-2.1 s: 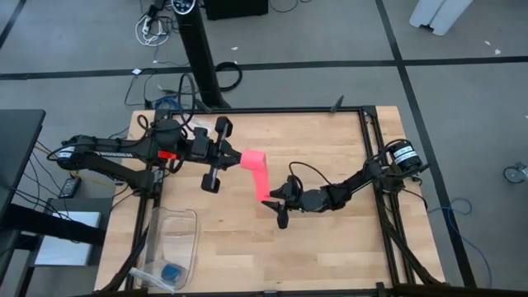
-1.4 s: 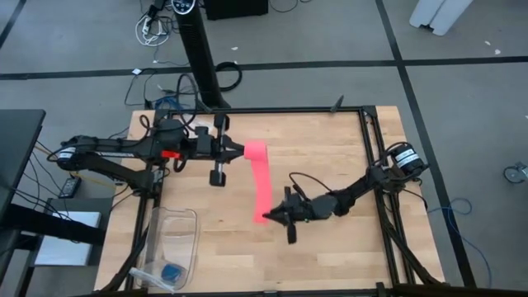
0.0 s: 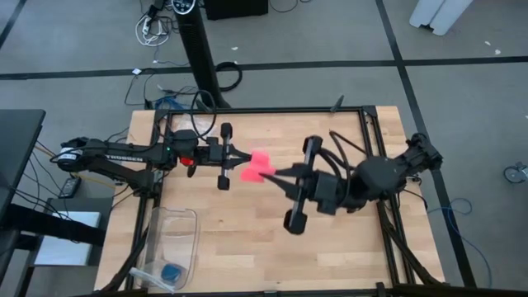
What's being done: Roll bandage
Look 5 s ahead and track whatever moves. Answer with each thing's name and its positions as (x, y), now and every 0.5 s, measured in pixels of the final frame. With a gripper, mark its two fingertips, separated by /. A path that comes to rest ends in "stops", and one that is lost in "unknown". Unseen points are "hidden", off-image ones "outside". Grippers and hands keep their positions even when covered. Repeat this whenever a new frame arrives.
pink bandage: (258, 167) (257, 168) (255, 169) (254, 172) (256, 180) (257, 188) (258, 180) (258, 172) (258, 167) stops
robot's left gripper: (255, 158)/(255, 158) (256, 156)/(256, 156) (257, 164)/(257, 164) (268, 188)/(268, 188) (271, 202)/(271, 202) (261, 202)/(261, 202) (253, 220)/(253, 220) (250, 224)/(250, 224) (250, 225)/(250, 226) (251, 224)/(251, 225) (263, 205)/(263, 212)
robot's right gripper: (261, 171)/(261, 171) (254, 163)/(254, 163) (248, 156)/(248, 156) (244, 163)/(244, 163) (253, 177)/(253, 177) (256, 178)/(256, 178) (244, 146)/(245, 145) (239, 139)/(243, 131) (242, 134)/(247, 125) (249, 123)/(252, 120) (249, 123)/(251, 121)

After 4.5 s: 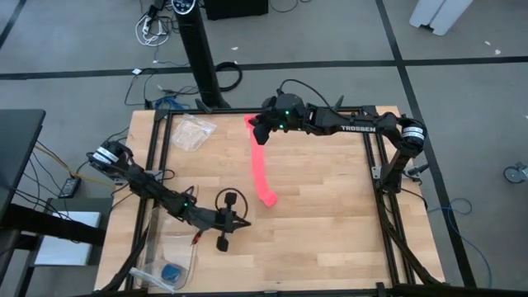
pink bandage: (258, 163) (258, 163) (258, 163) (258, 163) (259, 162) (259, 163) (259, 163) (263, 166) (261, 163) (261, 168) (264, 200)
robot's left gripper: (251, 224)/(251, 225) (263, 205)/(263, 212) (264, 196)/(264, 204) (267, 190)/(267, 198) (266, 189)/(265, 195) (265, 188)/(264, 194) (269, 190)/(267, 194) (273, 194)/(273, 194) (264, 200)/(264, 200) (257, 211)/(257, 212) (261, 236)/(260, 236)
robot's right gripper: (249, 123)/(252, 120) (249, 123)/(251, 121) (249, 124)/(250, 123) (248, 125)/(249, 124) (247, 126)/(249, 125) (247, 128)/(248, 127) (246, 128)/(247, 126) (247, 127)/(248, 125) (248, 117)/(252, 111) (252, 109)/(257, 111) (260, 95)/(265, 101)

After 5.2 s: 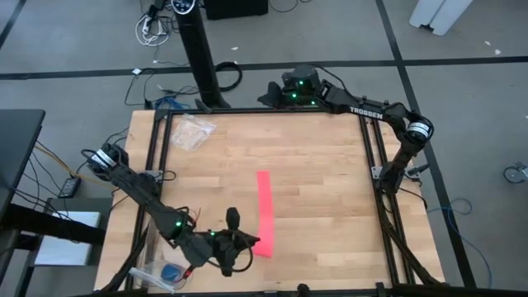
pink bandage: (265, 216) (257, 208) (251, 204) (251, 190) (251, 176) (249, 172) (251, 184) (255, 185) (258, 172) (258, 161) (258, 157)
robot's left gripper: (259, 240)/(259, 241) (246, 207)/(246, 208) (236, 178)/(236, 179) (235, 156)/(235, 157) (234, 153)/(235, 154) (228, 146)/(229, 146) (227, 139)/(227, 140) (236, 148)/(236, 148) (242, 163)/(242, 164) (251, 182)/(251, 182) (255, 199)/(255, 200)
robot's right gripper: (259, 101)/(263, 104) (268, 135)/(269, 127) (277, 185)/(276, 177) (268, 215)/(267, 207) (262, 198)/(267, 186) (263, 201)/(264, 197) (265, 242)/(265, 242) (261, 231)/(261, 231) (258, 176)/(258, 176) (251, 136)/(251, 136) (246, 110)/(246, 110)

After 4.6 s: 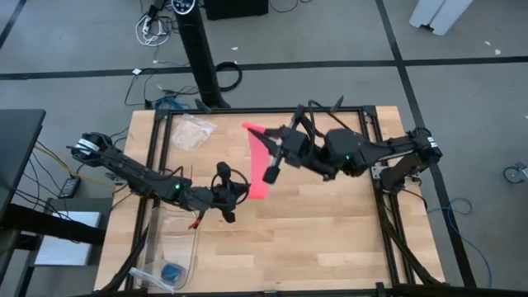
pink bandage: (258, 158) (258, 157) (261, 167) (262, 179) (261, 209) (253, 201) (251, 197) (251, 192) (256, 199) (256, 200) (252, 191)
robot's left gripper: (252, 186)/(252, 187) (256, 200)/(256, 201) (257, 204)/(257, 204) (257, 203)/(257, 204) (255, 201)/(255, 202) (242, 188)/(242, 188) (241, 185)/(241, 185) (240, 179)/(241, 180) (239, 160)/(239, 160) (241, 166)/(242, 166) (245, 184)/(245, 185)
robot's right gripper: (250, 128)/(250, 128) (246, 109)/(246, 109) (247, 126)/(247, 125) (247, 132)/(252, 126) (256, 139)/(260, 130) (274, 186)/(273, 177) (264, 201)/(265, 190) (257, 212)/(257, 204) (265, 243)/(265, 242) (260, 246)/(260, 246) (243, 188)/(243, 188)

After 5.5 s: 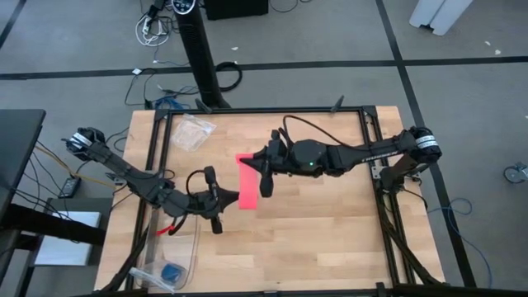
pink bandage: (248, 181) (248, 192) (248, 203) (250, 211) (249, 203) (252, 199) (257, 198) (260, 198) (260, 199) (260, 200) (259, 203)
robot's left gripper: (243, 195)/(243, 195) (242, 200)/(242, 200) (242, 201)/(242, 202) (242, 202)/(242, 203) (241, 197)/(241, 197) (241, 180)/(241, 181) (248, 183)/(249, 184) (254, 193)/(254, 193) (254, 197)/(254, 197) (255, 198)/(255, 199) (253, 202)/(253, 202)
robot's right gripper: (241, 160)/(241, 159) (240, 159)/(245, 150) (256, 172)/(258, 159) (263, 219)/(262, 204) (256, 209)/(257, 201) (261, 224)/(261, 223) (261, 215)/(261, 215) (258, 200)/(258, 199) (258, 203)/(258, 194) (258, 200)/(258, 191) (256, 194)/(258, 187)

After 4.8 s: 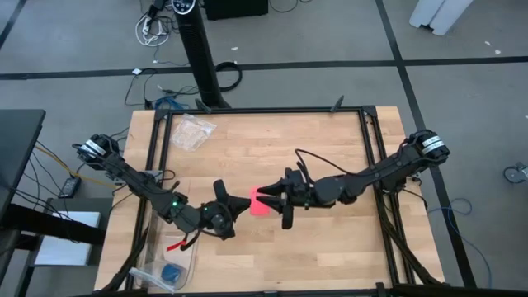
pink bandage: (260, 202) (258, 205) (258, 211) (258, 212) (258, 212) (258, 212) (258, 212) (258, 213) (253, 207) hidden hidden
robot's left gripper: (254, 202)/(254, 203) (252, 201)/(252, 201) (252, 208)/(252, 209) (253, 210)/(253, 210) (253, 209)/(253, 209) (252, 208)/(252, 208) (252, 209)/(252, 210) (252, 210)/(252, 210) (249, 200)/(249, 200) (232, 188)/(231, 189) (227, 192)/(227, 193)
robot's right gripper: (256, 197)/(258, 189) (257, 197)/(258, 190) (257, 202)/(256, 196) (258, 206)/(258, 202) (259, 204)/(259, 204) (262, 200)/(262, 200) (261, 204)/(261, 204) (263, 206)/(263, 200) (279, 197)/(280, 190) stops

